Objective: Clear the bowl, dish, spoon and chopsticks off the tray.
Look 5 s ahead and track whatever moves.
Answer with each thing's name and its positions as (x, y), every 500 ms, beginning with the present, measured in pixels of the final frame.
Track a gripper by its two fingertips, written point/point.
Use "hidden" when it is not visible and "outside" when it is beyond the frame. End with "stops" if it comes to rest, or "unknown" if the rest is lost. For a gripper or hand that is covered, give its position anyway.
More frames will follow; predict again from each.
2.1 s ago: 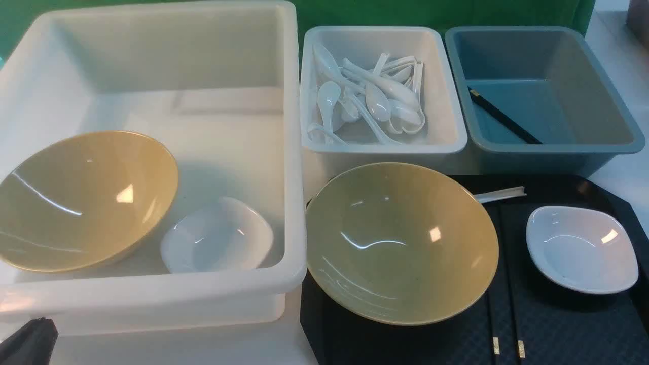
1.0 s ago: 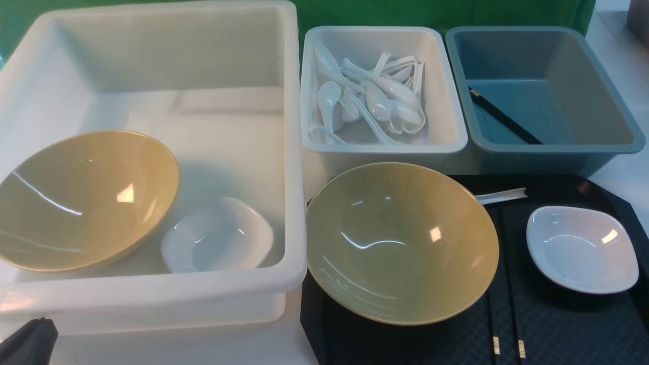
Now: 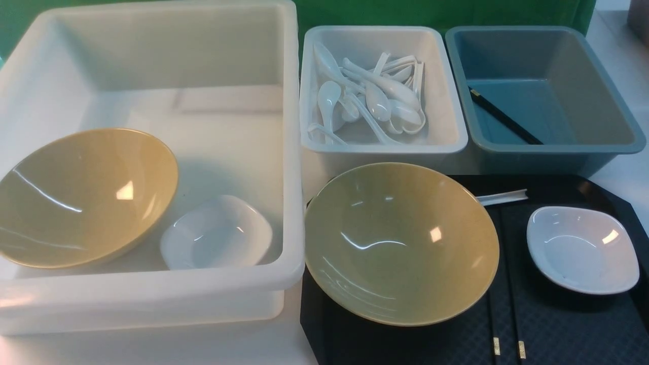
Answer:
tan bowl: (402, 243) (402, 243) (402, 243) (402, 243) (411, 246) (418, 247) (418, 247) (427, 253) (448, 252) (385, 199) (200, 97)
robot's left gripper: outside outside (246, 99)/(246, 99) (411, 193)/(411, 193) (469, 250)/(469, 250) (496, 190)/(497, 190) (370, 143)/(390, 159) (353, 197)/(378, 217) (393, 220)/(398, 222) (392, 179)/(392, 179) (261, 7)/(262, 7)

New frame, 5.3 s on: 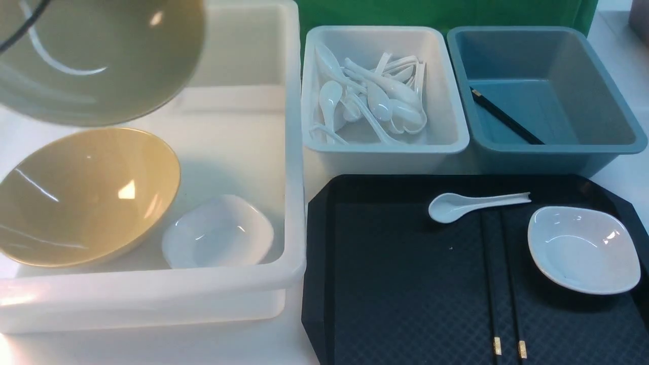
tan bowl: (89, 35) (90, 125) (101, 185) (107, 187) (97, 188) (95, 189) (73, 192) stops
tan bowl: (84, 199) (99, 196) (107, 194) (107, 194) (100, 196) (98, 196) (80, 200) stops
small white dish: (582, 249) (582, 249) (582, 249) (582, 249) (582, 249) (582, 249) (582, 249) (582, 249) (582, 249) (548, 255) (546, 254)
robot's left gripper: outside outside outside/(18, 150) (38, 110)/(50, 108) (35, 206)/(36, 206) (7, 151)/(7, 151) (13, 215)/(13, 215) outside (66, 228)/(66, 228) (34, 271)/(35, 271) (28, 262)/(28, 262)
robot's right gripper: outside outside outside outside outside outside outside (637, 296)/outside (568, 253)/(571, 252) (506, 247)/(508, 246) (570, 252)/(609, 252)

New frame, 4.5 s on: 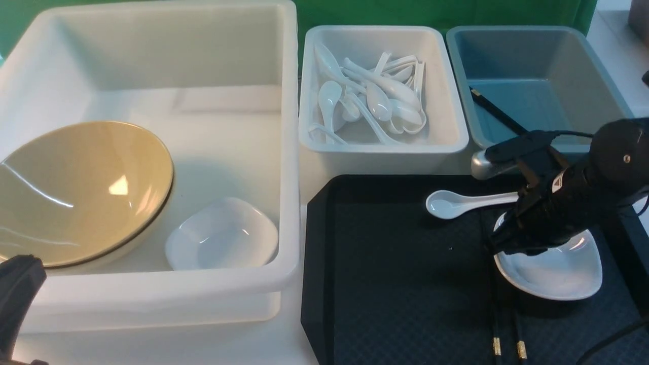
small white dish: (548, 255) (546, 254) (542, 251) (544, 129) (399, 168) (255, 208) (219, 236) (215, 246) stops
white soup spoon: (471, 203) (471, 203) (471, 203) (471, 203) (471, 203) (471, 203) (471, 203) (471, 203) (470, 207) (464, 225) (466, 236)
black chopstick with gold band: (512, 290) (510, 290) (509, 290) (527, 289) stops
robot's left gripper: (34, 271)/(35, 271) (28, 262)/(28, 262) (27, 262)/(28, 262) (26, 261)/(26, 261) (25, 261)/(26, 261) (25, 261)/(26, 261) (25, 261)/(26, 261) (26, 261)/(27, 261) (22, 253)/(22, 253) (21, 247)/(22, 247) (21, 247)/(21, 247)
robot's right gripper: (506, 247)/(508, 246) (570, 252)/(609, 252) (566, 251)/(584, 252) (578, 108)/(583, 107) (258, 127)/(262, 122) (241, 172)/(244, 168) (229, 199)/(248, 176) (418, 46)/(453, 19) (444, 202)/(471, 189) (407, 213)/(426, 200) (425, 201)/(427, 200)

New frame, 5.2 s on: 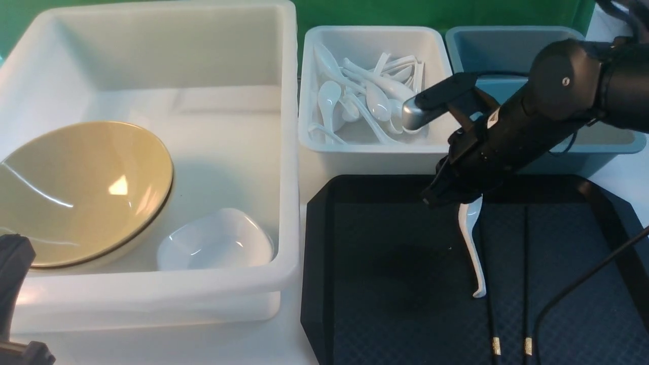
white soup spoon: (471, 235) (454, 234) (436, 226) (410, 169) (385, 113) (381, 111) stops
black chopstick with gold band: (490, 289) (490, 289) (491, 289) (503, 289) (514, 289) (515, 289) (515, 290) (513, 292) (515, 286) (537, 225) (522, 167)
black chopstick with gold band: (527, 289) (527, 289) (527, 289) (528, 289) (528, 289) (528, 289) (527, 290) (522, 293) (521, 288) (543, 225) (528, 167)
robot's right gripper: (438, 200)/(440, 199) (455, 241)/(483, 233) (445, 252)/(453, 249) (439, 145)/(444, 142) (387, 98)/(403, 92) (506, 68)/(546, 60) (494, 260)/(532, 260) (502, 288)/(533, 281) (509, 289)/(517, 284) (537, 201)/(545, 194) (525, 55)/(535, 52)

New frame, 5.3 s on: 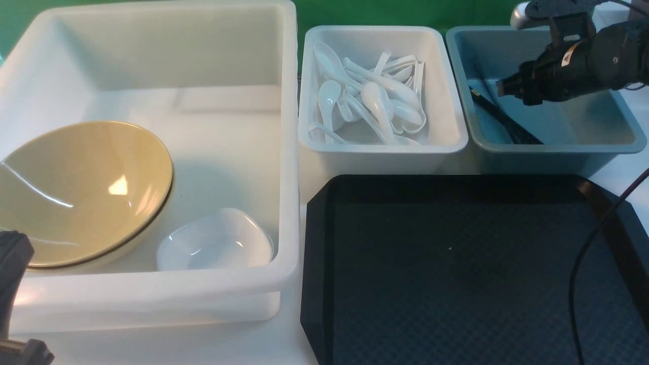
black chopstick with gold band: (511, 128) (488, 117) stops
robot's left gripper: (18, 243)/(19, 243) (18, 243)/(19, 243) (19, 244)/(20, 244) (20, 245)/(21, 245) (23, 248)/(24, 248) (25, 251)/(26, 251) (25, 251)/(26, 251) (1, 275)/(1, 275) (32, 340)/(33, 340) (43, 333)/(44, 333) (43, 333)/(44, 333)
robot's right gripper: (517, 90)/(538, 87) outside outside outside outside outside stops

